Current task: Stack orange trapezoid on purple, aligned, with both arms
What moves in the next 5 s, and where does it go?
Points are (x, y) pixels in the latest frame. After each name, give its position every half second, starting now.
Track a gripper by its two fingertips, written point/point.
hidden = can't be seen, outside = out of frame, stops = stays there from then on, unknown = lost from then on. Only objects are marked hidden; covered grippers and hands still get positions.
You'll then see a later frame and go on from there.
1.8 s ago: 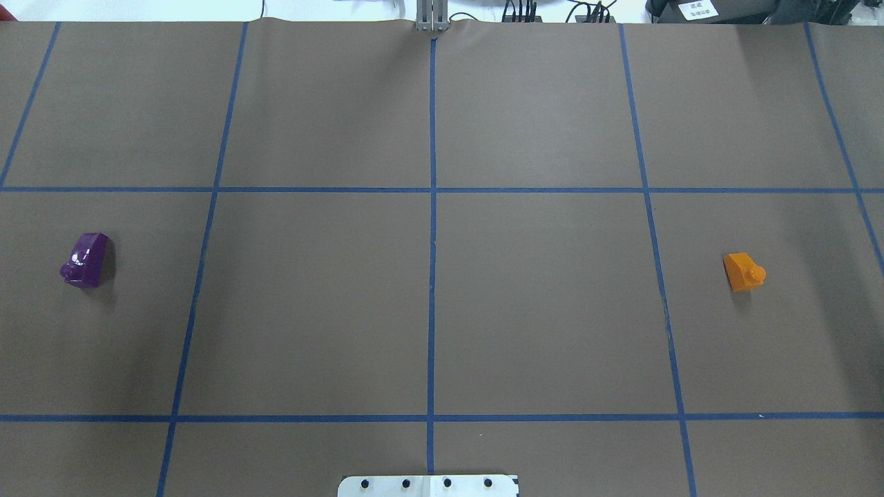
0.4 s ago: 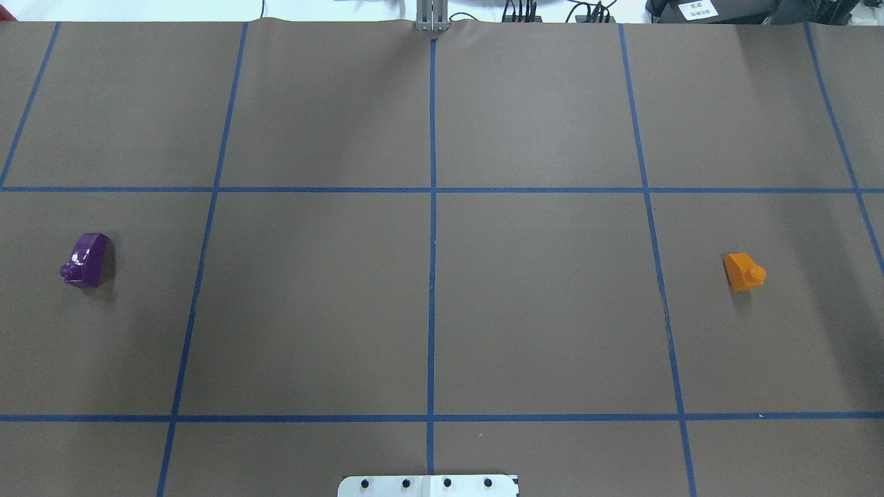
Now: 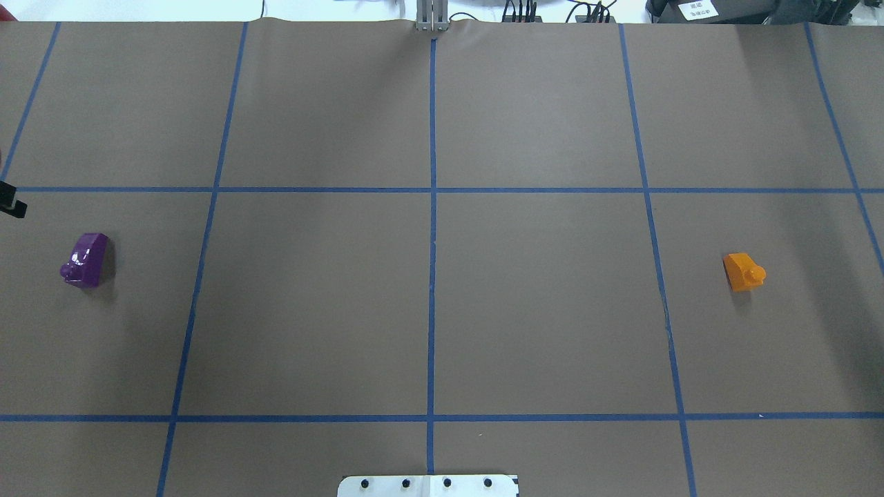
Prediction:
purple trapezoid block: (86, 260) (86, 260) (86, 260) (86, 258) (109, 250) (219, 220) (330, 189) (412, 186) (430, 202) (432, 214) (432, 217)
robot's left gripper: outside/(46, 230) (29, 253)/(86, 255) (56, 262)/(108, 264) (64, 270)/(106, 272) (83, 267)/(102, 268) (163, 228)/(183, 231) (316, 200)/(335, 207) (398, 190)/(415, 200) (417, 208)/(432, 218) (417, 220)/(432, 231) (410, 194)/(449, 220)

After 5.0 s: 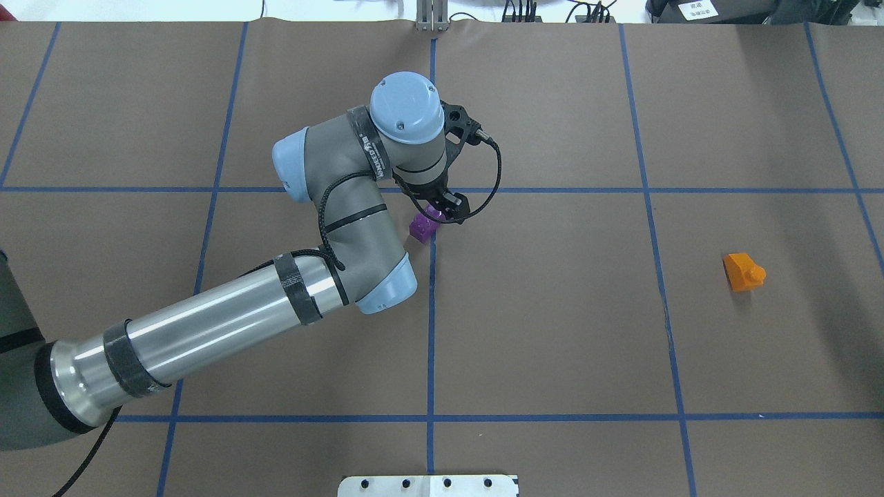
orange trapezoid block: (745, 272) (745, 272) (745, 272) (745, 272) (745, 272) (745, 272) (742, 269) (699, 240) (610, 189) (503, 179) (427, 188)
robot's left gripper: (410, 191)/(449, 218) (393, 158)/(436, 184) (303, 136)/(353, 163) (236, 127)/(286, 154) (228, 127)/(278, 154) (223, 130)/(274, 157) (221, 131)/(272, 158) (197, 144)/(248, 171) (98, 129)/(149, 160) outside/(4, 145) outside
robot's right gripper: outside (831, 214)/(881, 217) (759, 253)/(807, 252) (723, 267)/(771, 265) (713, 268)/(759, 266) (716, 275)/(750, 273) (724, 280)/(741, 279) (701, 251)/(719, 251) (590, 192)/(610, 196) (458, 176)/(477, 184) (413, 186)/(428, 198)

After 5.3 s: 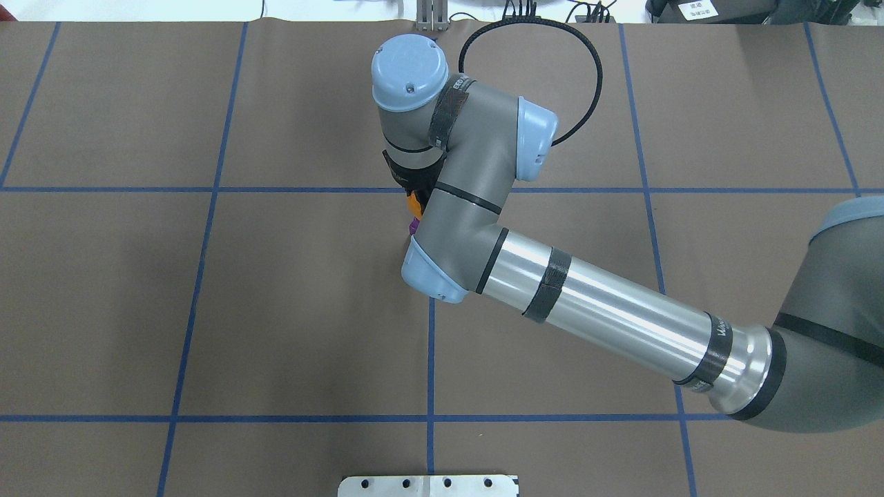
orange trapezoid block: (423, 199) (423, 204) (423, 208) (428, 213) stops
robot's right gripper: (413, 197)/(426, 211) (412, 202)/(424, 215) (412, 207)/(424, 220) (418, 212)/(429, 225) (419, 215)/(431, 228) (417, 219)/(430, 231) (411, 206)/(433, 228) (408, 160)/(446, 196) (548, 122)/(600, 148) (786, 121)/(843, 122) outside

